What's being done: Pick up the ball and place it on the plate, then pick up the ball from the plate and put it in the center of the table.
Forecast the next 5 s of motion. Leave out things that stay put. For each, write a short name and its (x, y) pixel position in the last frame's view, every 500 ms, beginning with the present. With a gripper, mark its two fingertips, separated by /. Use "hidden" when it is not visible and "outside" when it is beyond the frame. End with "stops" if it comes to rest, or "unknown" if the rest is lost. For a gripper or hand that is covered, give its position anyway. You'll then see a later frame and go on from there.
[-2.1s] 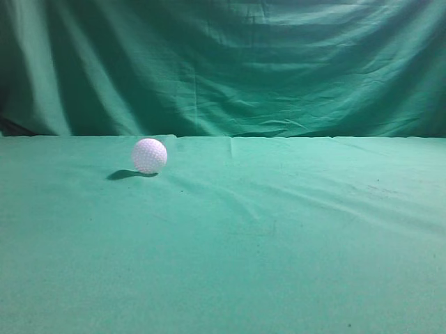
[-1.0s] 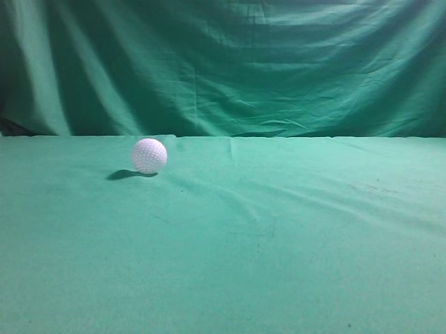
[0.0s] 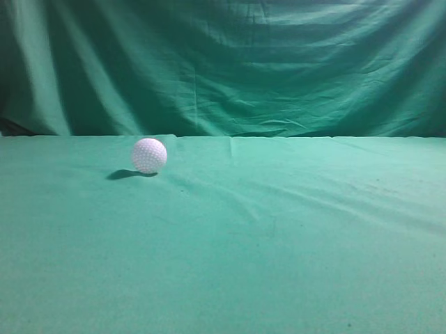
white dimpled ball: (149, 156) (149, 156) (149, 156) (149, 156) (149, 156) (148, 156) (144, 145) (114, 88) hidden hidden hidden
left gripper: outside outside (100, 57)/(116, 56) (131, 96)/(146, 96) (120, 129)/(164, 137) (116, 150)/(165, 160) (122, 153)/(161, 162) (98, 98)/(132, 104) (0, 33)/(10, 41) outside outside

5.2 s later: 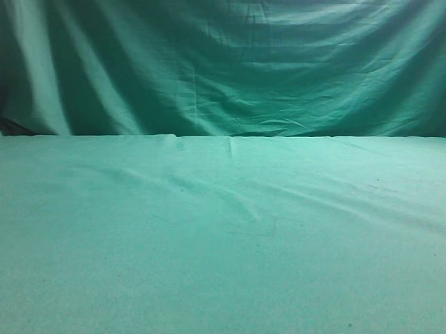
white dimpled ball: hidden hidden (0, 167) (68, 174) (181, 186) (289, 192) (311, 190) (333, 187) (341, 186) stops

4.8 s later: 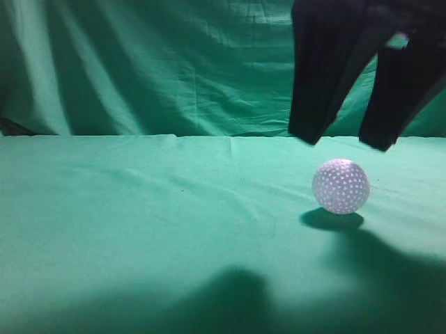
white dimpled ball: (341, 186) (341, 186) (327, 163) (256, 81) (166, 78) (96, 133) (88, 157) (95, 160) (97, 165) stops
right gripper: (305, 138)/(374, 145) (313, 197)/(379, 188) (302, 188)/(358, 182) (234, 99)/(276, 103) (146, 94)/(185, 96) (75, 150)/(115, 148) (61, 153)/(126, 148) outside outside outside outside

